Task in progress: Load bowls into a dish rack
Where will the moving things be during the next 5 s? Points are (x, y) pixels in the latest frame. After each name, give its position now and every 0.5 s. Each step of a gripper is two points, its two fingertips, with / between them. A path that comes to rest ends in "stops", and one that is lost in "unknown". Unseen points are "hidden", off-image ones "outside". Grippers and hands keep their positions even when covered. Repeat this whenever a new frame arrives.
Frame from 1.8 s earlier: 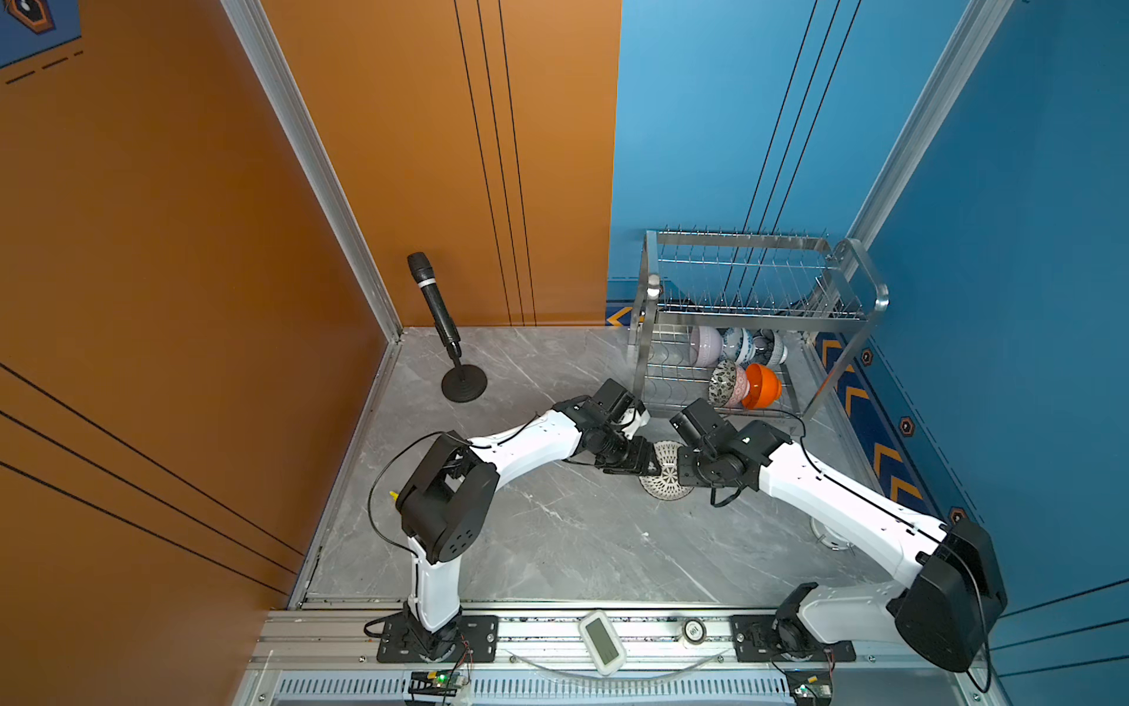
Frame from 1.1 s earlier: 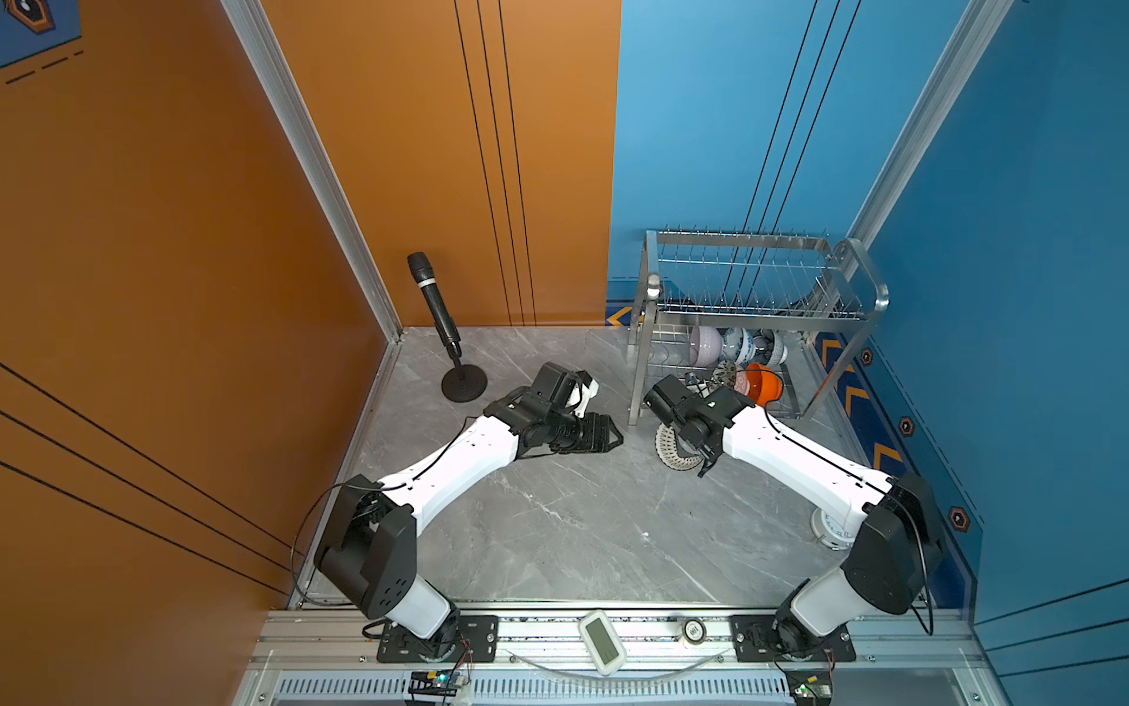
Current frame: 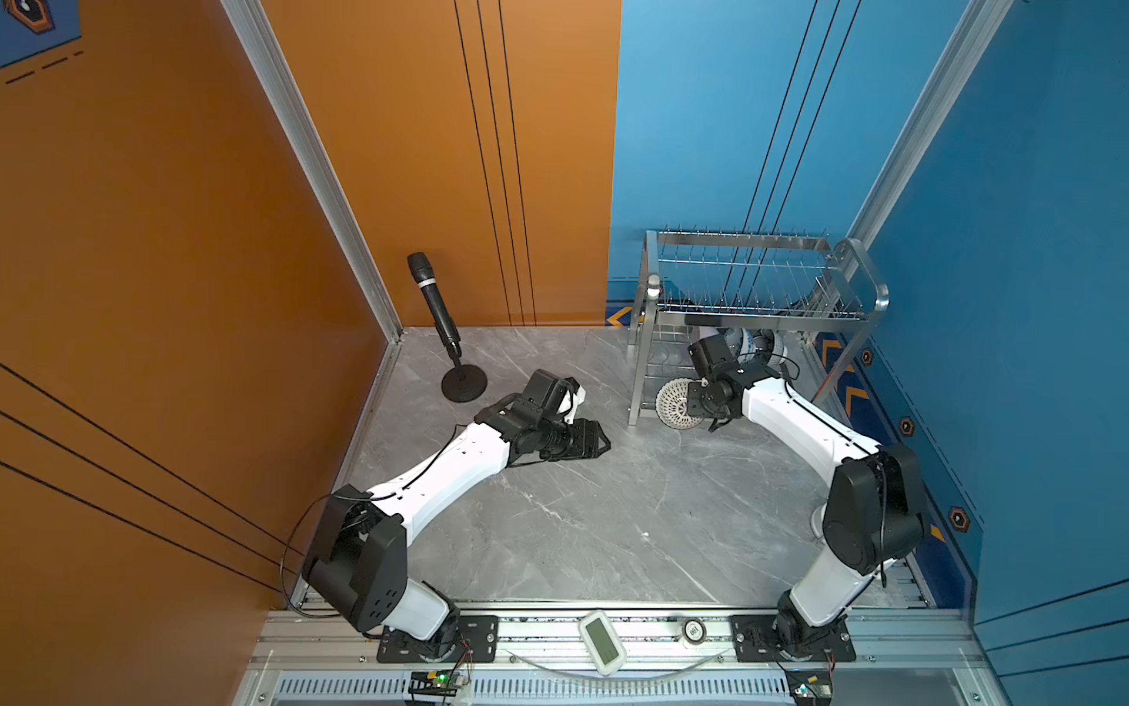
white lattice-patterned bowl: (679, 404) (677, 395) (684, 392) (692, 388) (698, 384) (701, 383) stops
robot's left gripper: (582, 449)/(609, 447) (581, 450)/(607, 447) (579, 451)/(606, 448) (578, 451)/(605, 448) (577, 452)/(605, 448) (577, 452)/(604, 448) (574, 457)/(601, 454) (573, 460)/(600, 457) (571, 465)/(598, 462) stops
robot's right gripper: (705, 405)/(708, 405) (703, 396)/(705, 397) (710, 391)/(713, 391) (716, 383)/(718, 382) (718, 371)/(720, 370) (724, 365)/(726, 364) stops

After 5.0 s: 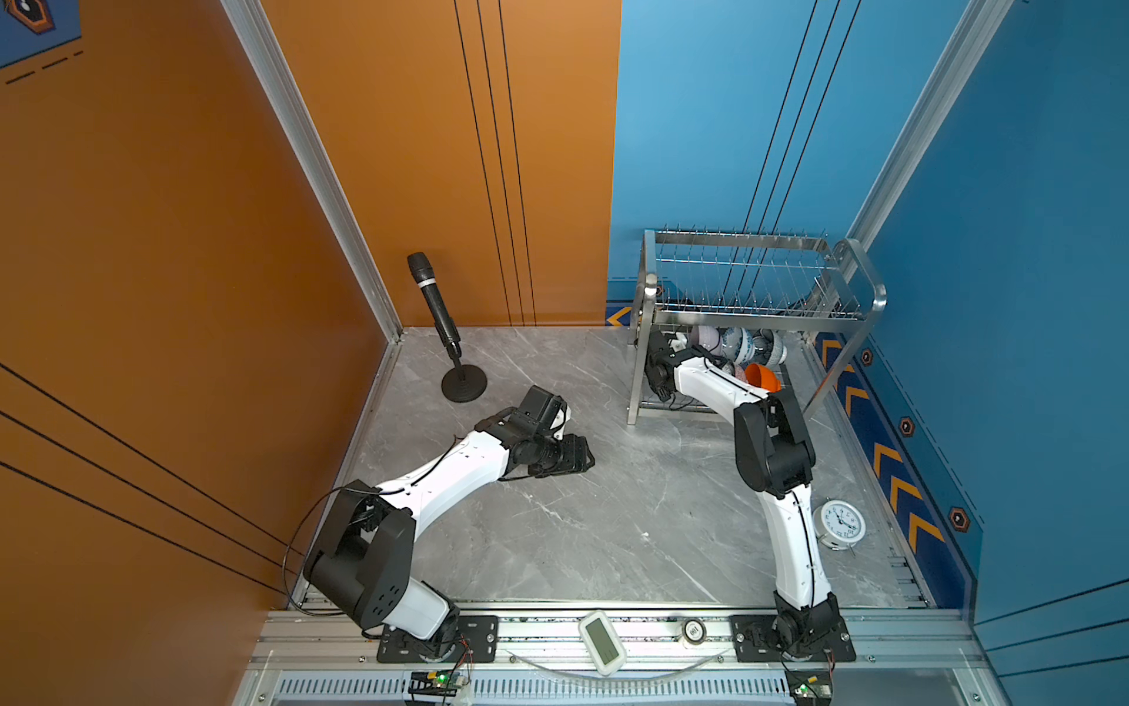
robot's left gripper: (566, 467)/(593, 463) (565, 466)/(592, 462) (565, 467)/(592, 463) (564, 467)/(592, 463) (564, 466)/(591, 462) (563, 464)/(590, 460) (560, 465)/(587, 461) (511, 435)/(542, 428) (431, 437)/(476, 425) (417, 444)/(461, 434) (427, 444)/(468, 435)
robot's right gripper: (723, 363)/(725, 359) (722, 366)/(727, 357) (719, 370)/(730, 355) (716, 370)/(731, 357) (710, 376)/(730, 364) (705, 386)/(729, 376) (697, 392)/(725, 384) (705, 414)/(742, 411) (757, 441)/(806, 453) (757, 445)/(801, 456) (742, 431)/(785, 440)

